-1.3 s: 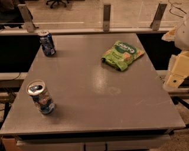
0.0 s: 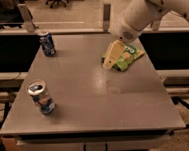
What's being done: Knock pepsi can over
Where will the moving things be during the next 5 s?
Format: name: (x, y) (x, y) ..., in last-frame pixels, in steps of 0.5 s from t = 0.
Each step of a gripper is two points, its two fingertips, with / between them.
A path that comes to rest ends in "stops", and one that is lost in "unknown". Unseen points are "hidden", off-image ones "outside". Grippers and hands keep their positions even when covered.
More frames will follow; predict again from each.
blue Pepsi can: (47, 43) (47, 43) (47, 43) (47, 43) (47, 43) (47, 43) (46, 43) (52, 40) (59, 37) (69, 37) (77, 41)
robot gripper with yellow fingers: (105, 67)/(109, 30) (91, 63)/(98, 26) (76, 58)/(86, 24) (62, 54)/(73, 25) (50, 53)/(61, 29) (41, 51)/(51, 32) (37, 46)/(42, 38) (43, 43)/(48, 36) (52, 41)/(56, 34) (62, 42)/(65, 35) (72, 48)/(74, 41)

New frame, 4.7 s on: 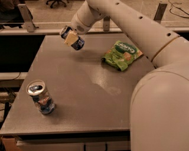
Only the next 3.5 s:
blue Pepsi can: (72, 38) (77, 42) (75, 46) (74, 50) (69, 54) (62, 58) (58, 58) (58, 58)
robot gripper with yellow fingers: (66, 44)/(69, 37) (72, 49)/(74, 42) (72, 54)/(73, 46) (71, 59)/(72, 49) (72, 62)/(70, 45) (74, 65)/(68, 37) (78, 64)/(74, 32) (93, 55)/(98, 21)

